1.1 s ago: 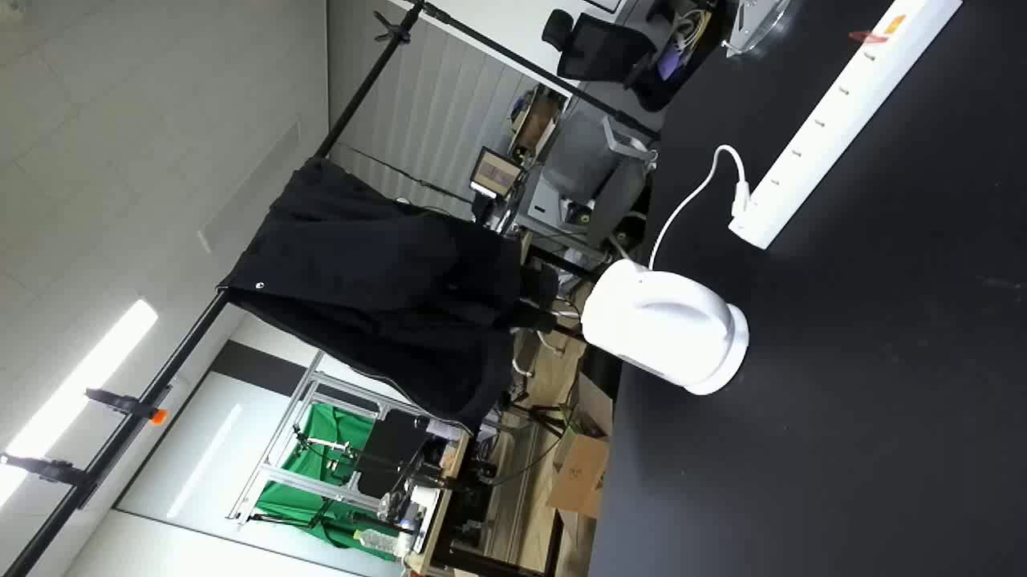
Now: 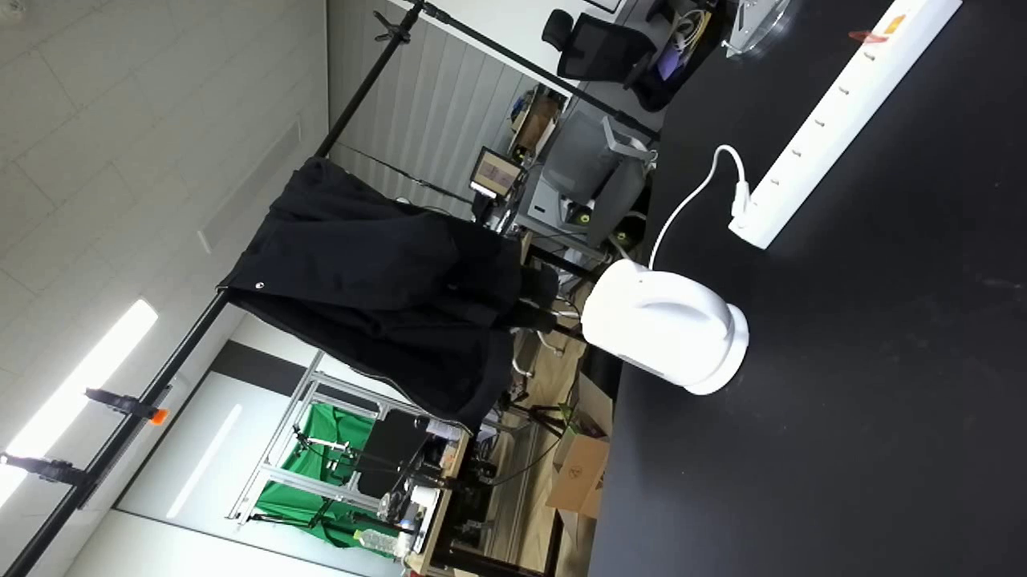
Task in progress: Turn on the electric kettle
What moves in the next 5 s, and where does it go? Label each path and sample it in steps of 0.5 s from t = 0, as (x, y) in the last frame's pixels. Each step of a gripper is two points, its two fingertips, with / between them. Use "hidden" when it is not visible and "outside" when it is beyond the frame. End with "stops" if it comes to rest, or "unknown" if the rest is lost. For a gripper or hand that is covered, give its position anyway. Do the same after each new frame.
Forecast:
black robot gripper: outside outside outside outside outside (453, 73)/(485, 39) (480, 155)/(494, 138) (504, 175)/(508, 170) (501, 175)/(505, 170) (551, 198)/(556, 193) (601, 221)/(606, 217)

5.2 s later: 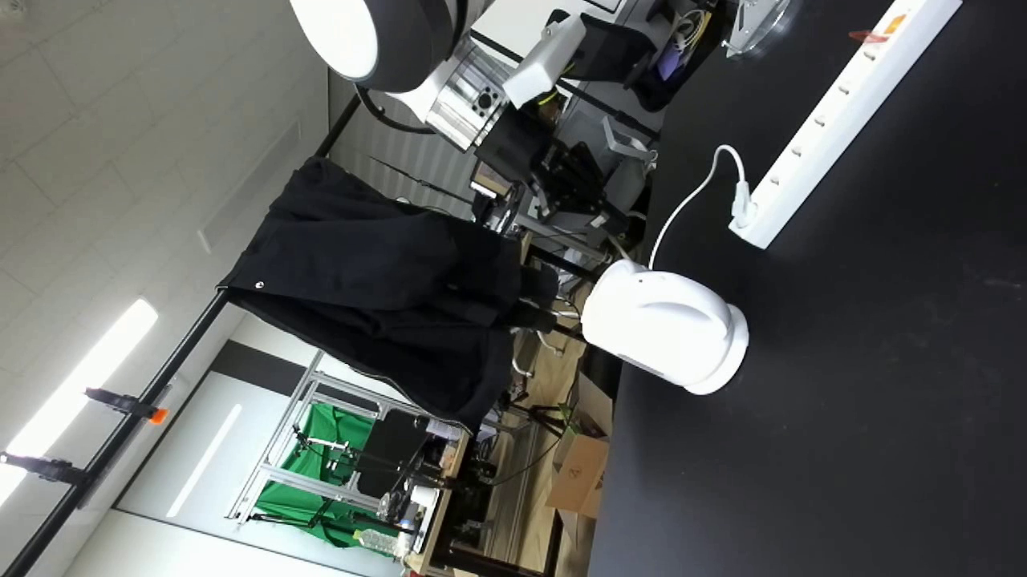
black robot gripper: (621, 231)/(626, 226) (635, 248)/(640, 243) (629, 269)/(633, 265) (625, 283)/(630, 279) (630, 284)/(635, 280) (635, 284)/(640, 280) (639, 282)/(644, 279) (642, 278)/(647, 274) (599, 271)/(604, 267) (555, 255)/(565, 241) (537, 229)/(557, 193)

